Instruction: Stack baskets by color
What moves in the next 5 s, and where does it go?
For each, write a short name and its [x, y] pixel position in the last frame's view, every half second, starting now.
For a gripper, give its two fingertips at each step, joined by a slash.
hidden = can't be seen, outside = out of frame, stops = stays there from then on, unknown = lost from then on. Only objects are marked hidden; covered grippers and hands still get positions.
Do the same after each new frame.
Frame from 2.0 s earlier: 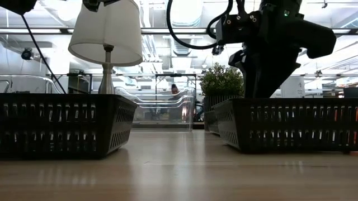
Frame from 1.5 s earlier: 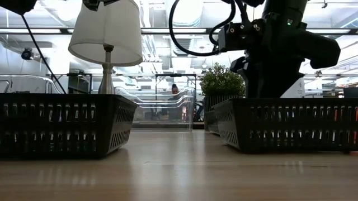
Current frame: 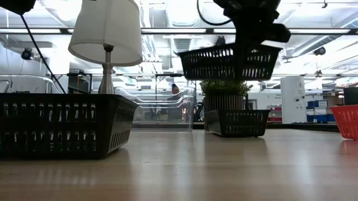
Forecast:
black slotted plastic basket: [229, 63] [236, 71] [240, 83] [240, 89] [235, 98] [235, 109] [238, 120] stops
robot's left gripper: outside outside outside outside outside outside outside outside outside [143, 5]/[143, 5] outside
robot's right gripper: [238, 58]/[239, 58] [247, 61]/[248, 61] [253, 72]/[253, 72] [254, 76]/[255, 76] [248, 86]/[248, 86] [246, 86]/[248, 87] [238, 78]/[246, 80] [233, 53]/[233, 53] [245, 56]/[245, 56] [247, 55]/[246, 55] [235, 27]/[234, 27]

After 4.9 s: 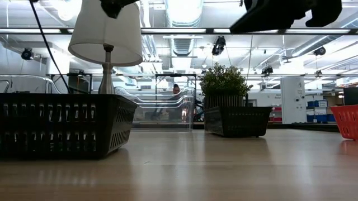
black slotted plastic basket: [64, 126] [64, 126] [64, 126] [66, 125] [123, 110] [143, 106] [150, 106] [143, 108] [131, 112] [134, 123] [135, 124]
robot's left gripper: outside [130, 31]/[130, 30] [105, 100]/[96, 96] [110, 111]/[108, 111] [160, 79]/[160, 79] [173, 78]/[173, 78] [174, 79]/[174, 79] [171, 81]/[171, 81] [165, 81]/[165, 81] [164, 83]/[162, 83] [163, 71]/[161, 71]
robot's right gripper: [235, 29]/[234, 29] [236, 25]/[234, 25] [236, 24]/[234, 24] [237, 26]/[235, 27] [243, 1]/[232, 3] [234, 0]/[221, 1] [236, 41]/[214, 41] [213, 68]/[193, 64] [203, 77]/[187, 73] [196, 84]/[184, 81] [189, 85]/[186, 84]

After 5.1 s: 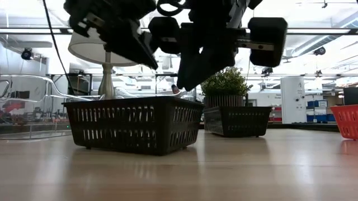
black slotted plastic basket: [135, 124] [135, 124] [135, 124] [135, 124] [133, 124] [141, 116] [169, 96] [197, 75] [226, 84] [235, 101] [235, 104]
robot's left gripper: [154, 68]/[152, 68] [128, 34]/[128, 34] [124, 24]/[124, 24] [127, 24]/[127, 24] [128, 23]/[127, 23] [128, 23]/[127, 23] [128, 24]/[127, 24] [131, 22]/[130, 21] stops
robot's right gripper: [190, 84]/[186, 83] [189, 46]/[189, 46] [197, 54]/[195, 54] [202, 66]/[183, 69] [189, 106]/[170, 104] [181, 107]/[177, 106] [174, 79]/[174, 79] [201, 48]/[201, 48] [229, 66]/[229, 66] [233, 89]/[232, 88] [228, 82]/[225, 81]

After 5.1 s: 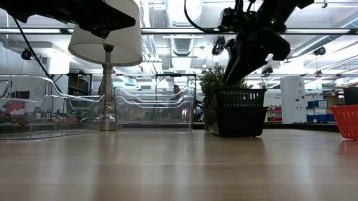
black slotted plastic basket: [235, 104] [235, 104] [235, 104] [236, 110] [236, 118] stops
robot's left gripper: [133, 22]/[133, 22] [134, 19]/[134, 19] [135, 16]/[135, 15] [136, 14]/[136, 13] [136, 14]/[136, 13] [136, 14]/[136, 13] [137, 11]/[137, 10] [148, 34]/[149, 33] outside [26, 12]/[25, 10] [94, 57]/[93, 56]
robot's right gripper: [228, 81]/[225, 79] [228, 58]/[226, 58] [211, 67]/[211, 67] [213, 92]/[213, 92] [213, 74]/[213, 74] [220, 78]/[220, 78] [221, 89]/[221, 89] [216, 53]/[216, 53] [218, 46]/[218, 46] [249, 50]/[249, 50] [333, 71]/[333, 73]

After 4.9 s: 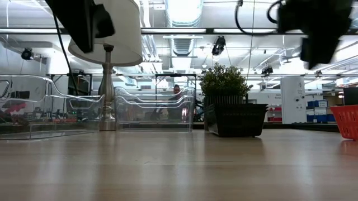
clear plastic bin: [48, 108] [48, 108] [48, 108] [48, 108] [49, 108] [53, 109] [73, 108] [97, 108] stops
robot's left gripper: [88, 52]/[87, 51] [94, 55]/[94, 54] [79, 77]/[80, 78] [79, 91]/[85, 93] [72, 101]/[79, 104] [75, 104]/[76, 104] [68, 106]/[68, 106] [94, 102]/[94, 102] [94, 103]/[91, 101] [121, 73]/[119, 69] [131, 79]/[129, 77]
robot's right gripper: [311, 65]/[310, 66] [351, 61]/[351, 70] [279, 41]/[274, 46] [279, 47]/[272, 50] [276, 47]/[270, 51] [276, 47]/[270, 51] [276, 47]/[270, 51] [276, 47]/[271, 51] [273, 48]/[266, 51] [263, 32]/[257, 33] [274, 17]/[266, 21]

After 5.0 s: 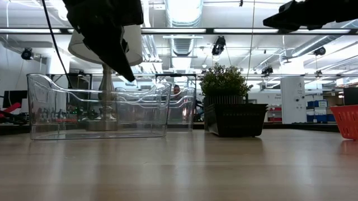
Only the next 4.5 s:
clear plastic bin: [98, 109] [98, 109] [102, 106] [109, 101] [115, 96] [132, 78] [152, 57] [160, 51] [161, 55] [162, 58]
robot's left gripper: [131, 79]/[129, 77] [131, 79]/[129, 78] [127, 95]/[125, 94] [123, 98]/[123, 98] [129, 79]/[129, 79] [141, 37]/[141, 37] [160, 25]/[160, 25] [161, 45]/[161, 45] [163, 46]/[163, 46] [165, 50]/[165, 50]

